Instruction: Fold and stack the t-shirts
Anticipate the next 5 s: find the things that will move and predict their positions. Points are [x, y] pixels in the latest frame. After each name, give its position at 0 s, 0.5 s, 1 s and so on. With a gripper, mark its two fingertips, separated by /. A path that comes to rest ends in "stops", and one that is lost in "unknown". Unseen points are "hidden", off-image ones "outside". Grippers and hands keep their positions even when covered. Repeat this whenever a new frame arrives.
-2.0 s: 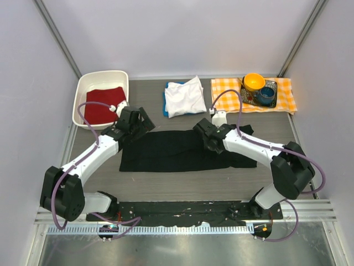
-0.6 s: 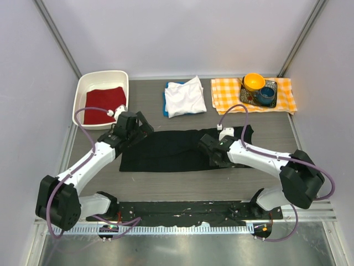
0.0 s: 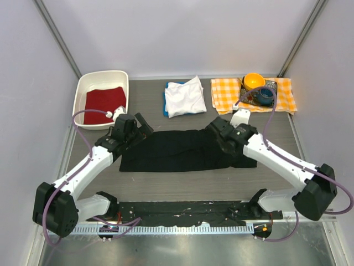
robot's left gripper: [137, 139]/[152, 129] [137, 140]/[152, 130] [138, 140]/[153, 130] [139, 139]/[154, 130] [138, 139]/[154, 129] [138, 140]/[153, 131] [137, 140]/[153, 130] [136, 140]/[152, 130] [136, 142]/[152, 132] [136, 141]/[152, 133] [142, 145]/[159, 139]
robot's right gripper: [225, 139]/[245, 144] [227, 142]/[245, 145] [230, 155]/[249, 159] [229, 160]/[249, 164] [221, 145]/[240, 149] [231, 157]/[250, 161] [226, 157]/[245, 161] [228, 155]/[246, 158] [228, 173]/[247, 176] [220, 139]/[239, 145] [212, 129]/[229, 136]

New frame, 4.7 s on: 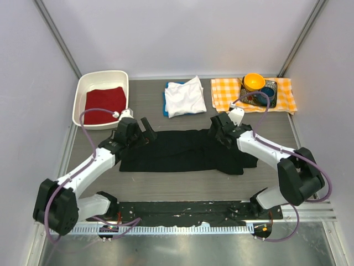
black t-shirt: [191, 151] [192, 150] [194, 151] [198, 155] [200, 157] [200, 157] [200, 157] [199, 159] [197, 160] stops
robot's left gripper: [139, 141]/[156, 134] [145, 146]/[161, 140] [150, 157]/[166, 152] [171, 179]/[190, 178] [183, 161]/[205, 164] [126, 148]/[148, 143] [118, 151]/[139, 146] [115, 153]/[136, 147] [123, 153]/[144, 148] [133, 150]/[154, 147] [138, 145]/[159, 141]
robot's right gripper: [215, 132]/[233, 138] [215, 130]/[232, 137] [214, 123]/[229, 130] [198, 119]/[213, 123] [197, 111]/[216, 112] [160, 174]/[177, 169] [145, 195]/[162, 187] [141, 200]/[157, 190] [155, 233]/[167, 217] [178, 156]/[198, 154] [188, 95]/[206, 100]

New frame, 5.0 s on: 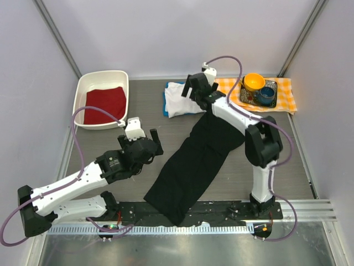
black t-shirt: [196, 161] [196, 161] [196, 161] [196, 161] [196, 161] [196, 161] [196, 161] [188, 151] [184, 145] stops
folded white t-shirt: [185, 98] [185, 98] [172, 98] [156, 97] [149, 97] stops
folded blue t-shirt: [182, 99] [182, 99] [170, 99] [154, 98] [148, 98] stops
robot's left gripper: [138, 145]/[159, 141] [146, 147]/[166, 145] [144, 147]/[163, 144] [139, 147]/[158, 142] [139, 147]/[158, 142] [138, 145]/[157, 140] [138, 146]/[157, 141] [137, 148]/[156, 143] [141, 155]/[159, 150] [141, 174]/[158, 170] [149, 182]/[162, 179]
robot's right gripper: [187, 92]/[204, 97] [186, 91]/[201, 96] [173, 99]/[189, 102] [147, 93]/[160, 98] [155, 90]/[171, 92] [190, 109]/[206, 112] [193, 118]/[209, 121] [171, 101]/[186, 104] [170, 113]/[186, 111] [185, 144]/[204, 141] [191, 190]/[209, 188]

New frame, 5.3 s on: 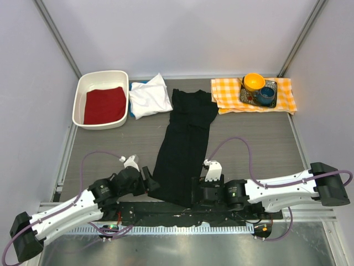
black t-shirt: [184, 146] [184, 146] [184, 146] [184, 146] [184, 146] [185, 144] [187, 141] [188, 133] [188, 129] stops
robot's left gripper: [148, 189]/[159, 185] [150, 189]/[155, 187] [154, 187]/[154, 187] [153, 188]/[153, 188] [155, 188]/[155, 188] [158, 189]/[158, 189] [163, 186]/[163, 186] [167, 169]/[168, 169] [165, 156]/[165, 156] [168, 140]/[168, 139] [170, 138]/[170, 138]
robot's right gripper: [191, 194]/[209, 191] [188, 195]/[206, 194] [183, 200]/[200, 199] [184, 200]/[194, 202] [186, 198]/[191, 199] [194, 196]/[194, 196] [190, 188]/[190, 188] [196, 166]/[196, 166] [188, 157]/[188, 157] [200, 144]/[201, 144] [205, 145]/[206, 145]

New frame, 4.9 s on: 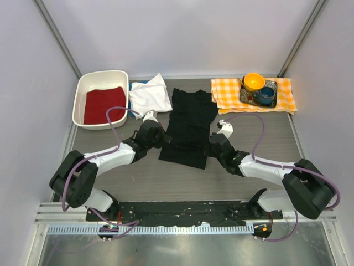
black t-shirt: [188, 128] [189, 124] [189, 124] [189, 124] [189, 124] [189, 124] [190, 124] [190, 124] [190, 131] [190, 143] [190, 145]
robot's left gripper: [171, 138]/[171, 138] [168, 128]/[176, 124] [164, 117]/[178, 109] [165, 152]/[180, 147] [159, 155]/[174, 150] [167, 150]/[171, 149] [169, 152]/[169, 152] [169, 153]/[169, 153] [172, 161]/[173, 160] [172, 179]/[173, 179] [180, 173]/[181, 173]
robot's right gripper: [205, 145]/[205, 145] [203, 135]/[207, 136] [193, 115]/[210, 119] [196, 142]/[213, 144] [198, 146]/[214, 149] [200, 147]/[213, 150] [199, 155]/[211, 159] [200, 156]/[205, 159] [205, 161]/[205, 161] [203, 181]/[203, 181] [197, 169]/[197, 169]

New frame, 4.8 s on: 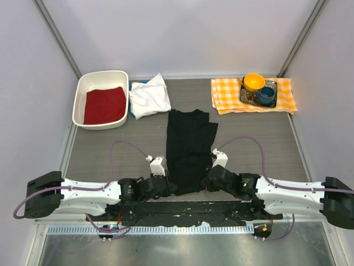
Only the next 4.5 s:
black t-shirt: [190, 150] [189, 136] [189, 134] [189, 135] [189, 136] [189, 138] [188, 141] [188, 149] stops
robot's left gripper: [177, 186]/[177, 186] [173, 151]/[173, 151] [175, 146]/[175, 146] [171, 167]/[172, 167] [174, 158]/[174, 158] [170, 145]/[171, 145] [169, 156]/[169, 156] [166, 182]/[166, 182] [163, 167]/[175, 164] [167, 161]/[180, 161]
robot's right gripper: [201, 183]/[201, 182] [197, 155]/[197, 155] [202, 147]/[202, 147] [199, 164]/[199, 164] [202, 157]/[202, 157] [205, 146]/[205, 146] [199, 159]/[200, 159] [201, 182]/[203, 182] [187, 170]/[205, 167] [196, 155]/[213, 156]

